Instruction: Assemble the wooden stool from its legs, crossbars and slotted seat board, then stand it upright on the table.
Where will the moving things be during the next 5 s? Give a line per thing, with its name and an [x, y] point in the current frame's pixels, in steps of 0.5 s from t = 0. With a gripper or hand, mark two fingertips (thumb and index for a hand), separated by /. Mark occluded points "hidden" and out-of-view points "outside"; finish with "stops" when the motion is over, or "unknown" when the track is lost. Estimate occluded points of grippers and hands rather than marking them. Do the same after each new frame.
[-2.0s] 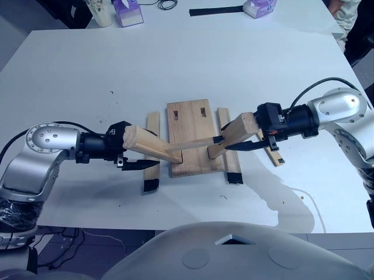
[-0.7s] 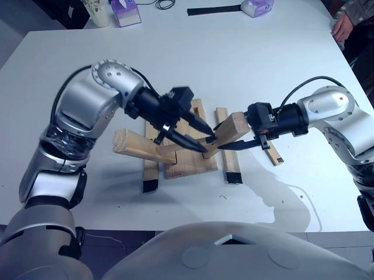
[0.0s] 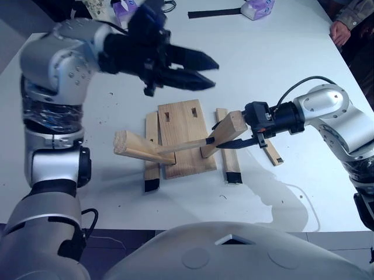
wooden stool seat with two legs and crossbar: [183, 139] [187, 138] [185, 138] [198, 137] [200, 139] [201, 141] [203, 143] [203, 144] [202, 144] [205, 145] [211, 147]
wooden leg with black taped end: [153, 151] [153, 151] [153, 151] [154, 150] [154, 150] [154, 150] [154, 150] [148, 149] [142, 148] [138, 147] [135, 149]
wooden leg with black taped end: [229, 145] [229, 145] [229, 145] [231, 145] [232, 145] [233, 145] [234, 145] [242, 144] [250, 143] [256, 142] [261, 141]
left gripper: [219, 67]/[216, 85] [133, 111]/[136, 141] [108, 113]/[140, 142] [119, 99]/[161, 117] [121, 100]/[162, 118] [123, 101]/[162, 119] [124, 102]/[163, 120] [124, 111]/[159, 129] [124, 120]/[155, 138] [133, 124]/[160, 144] [153, 123]/[177, 145]
right gripper: [211, 128]/[215, 146] [222, 129]/[223, 150] [266, 115]/[252, 132] [271, 87]/[244, 93] [266, 93]/[239, 99] [260, 98]/[235, 105] [255, 104]/[230, 111] [260, 109]/[237, 120] [264, 115]/[244, 130] [262, 129]/[246, 148] [250, 156]/[241, 178]
bystander's hand: [331, 36]/[335, 44] [340, 36]/[342, 43] [335, 35]/[338, 41] [336, 36]/[339, 43] [338, 37]/[340, 44] [340, 38]/[342, 46] [342, 39]/[343, 47] outside outside outside outside

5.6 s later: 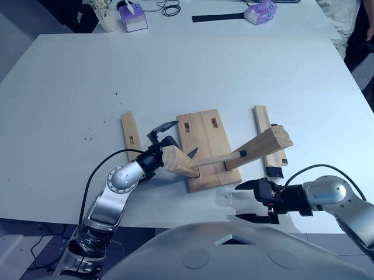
wooden stool seat with two legs and crossbar: [219, 150] [210, 133] [199, 137] [194, 135] [194, 130] [197, 125] [199, 129] [200, 132] [200, 131] [201, 128] [202, 120]
wooden leg with black taped end: [133, 150] [133, 150] [130, 150] [127, 151] stops
left gripper: [178, 121]/[198, 147] [186, 125]/[204, 152] [189, 91]/[208, 121] [167, 96]/[181, 124] [157, 98]/[169, 125] [162, 99]/[173, 128] [159, 108]/[173, 137] [160, 122]/[175, 152] [169, 151]/[182, 182] [174, 164]/[182, 197] [170, 155]/[181, 186]
right gripper: [235, 188]/[235, 215] [236, 150]/[227, 169] [241, 136]/[228, 153] [221, 152]/[211, 171] [214, 155]/[204, 173] [224, 142]/[211, 159] [230, 137]/[218, 154] [237, 136]/[226, 155] [241, 154]/[233, 176] [225, 168]/[221, 192] [238, 157]/[231, 180]
bystander's hand: [368, 40]/[372, 41] [361, 42]/[371, 44] [360, 44]/[370, 45] [363, 42]/[372, 43] stops

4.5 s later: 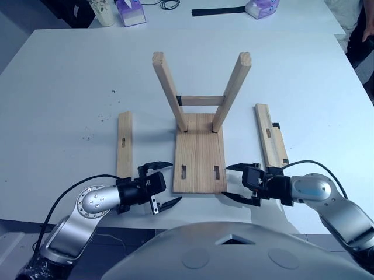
wooden stool seat with two legs and crossbar: [201, 128] [202, 120] stops
short wooden crossbar with taped ends: [280, 144] [280, 144] [280, 144] [280, 144] [279, 144] [279, 144] [280, 137] [285, 100] [291, 64] [281, 50] [248, 70]
left gripper: [174, 164]/[182, 197] [170, 155]/[181, 186] [163, 141]/[179, 171] [156, 127]/[178, 154] [154, 119]/[178, 145] [156, 121]/[180, 146] [156, 116]/[180, 142] [151, 95]/[178, 121] [147, 75]/[177, 100] [156, 64]/[186, 89] [188, 67]/[209, 93]
right gripper: [225, 168]/[221, 192] [238, 157]/[231, 180] [273, 125]/[259, 145] [286, 128]/[267, 141] [292, 128]/[270, 136] [295, 124]/[271, 132] [295, 131]/[273, 136] [297, 99]/[279, 104] [300, 68]/[285, 72] [289, 56]/[279, 62] [260, 74]/[254, 85]

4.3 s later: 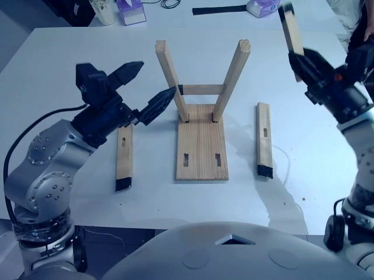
short wooden crossbar with taped ends: [294, 42] [261, 62] [228, 82] [214, 93] [202, 99] [180, 105] [144, 109] [113, 116] [102, 132] [105, 138] [114, 139]
left gripper: [144, 62]/[176, 87] [175, 66]/[200, 91] [207, 69]/[223, 96] [225, 80]/[234, 101] [218, 93]/[222, 107] [193, 99]/[197, 112] [155, 103]/[159, 116] [122, 110]/[125, 122] [111, 127]/[113, 138] [114, 133]/[116, 144] [123, 136]/[124, 146]
right gripper: [301, 48]/[289, 53] [272, 66]/[264, 76] [243, 84]/[239, 98] [229, 94]/[227, 111] [231, 99]/[229, 116] [238, 103]/[236, 120] [251, 107]/[246, 121] [261, 111]/[252, 124] [258, 119]/[250, 131] [255, 120]/[247, 133] [252, 123]/[244, 136]

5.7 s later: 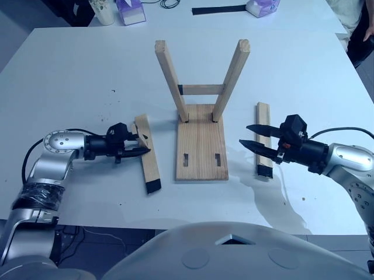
wooden leg with black taped end: [148, 153] [144, 159] [143, 159] [143, 159] [143, 159] [143, 159] [143, 159] [139, 157] [127, 150] stops
short wooden crossbar with taped ends: [139, 135] [133, 142] [131, 143] [129, 144] [129, 144] [129, 144] [130, 144] [130, 140] [116, 133] stops
left gripper: [143, 136]/[151, 150] [144, 136]/[153, 154] [142, 112]/[151, 130] [140, 88]/[149, 107] [143, 94]/[153, 112] [156, 110]/[165, 128] [165, 146]/[175, 164] [152, 166]/[161, 183] [122, 153]/[132, 169] [118, 146]/[133, 161] [120, 149]/[134, 160]
right gripper: [245, 127]/[239, 141] [245, 129]/[239, 143] [245, 129]/[239, 143] [245, 128]/[240, 143] [243, 129]/[238, 144] [244, 130]/[238, 145] [247, 132]/[240, 146] [246, 135]/[239, 149] [251, 138]/[242, 152] [257, 141]/[248, 154] [255, 142]/[246, 154]
bystander's hand: [363, 40]/[372, 41] outside outside [362, 43]/[365, 48] [358, 43]/[360, 48] [355, 39]/[357, 44] [354, 36]/[355, 42] [349, 44]/[349, 51] [346, 46]/[348, 54] [344, 41]/[343, 51] [341, 44]/[342, 52]

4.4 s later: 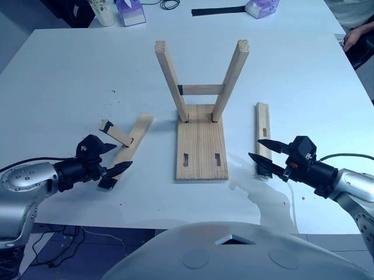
wooden leg with black taped end: [127, 150] [127, 151] [127, 151] [114, 118] [147, 58] [212, 67] [239, 87] [243, 88] [253, 87] [273, 86] [266, 108]
short wooden crossbar with taped ends: [116, 133] [116, 133] [116, 132] [89, 104] [82, 37] [128, 42] [153, 75] [156, 85] [171, 84] [206, 83] [206, 107]
left gripper: [117, 146]/[133, 162] [119, 148]/[134, 160] [121, 151]/[135, 159] [107, 126]/[122, 129] [134, 76]/[151, 88] [178, 88]/[192, 110] [193, 111]/[205, 135] [197, 114]/[210, 138] [190, 115]/[202, 138] [170, 120]/[181, 143] [165, 117]/[176, 139]
right gripper: [257, 141]/[248, 153] [256, 141]/[247, 154] [254, 142]/[245, 155] [257, 133]/[248, 146] [257, 92]/[252, 115] [241, 82]/[240, 113] [226, 96]/[222, 123] [220, 102]/[213, 124] [227, 100]/[221, 121] [245, 96]/[242, 114] [242, 114]/[241, 131]
bystander's hand: [345, 41]/[343, 51] [342, 43]/[342, 52] [339, 45]/[342, 54] [336, 48]/[340, 55] [339, 44]/[342, 51] [343, 40]/[347, 47] [343, 40]/[346, 47] stops

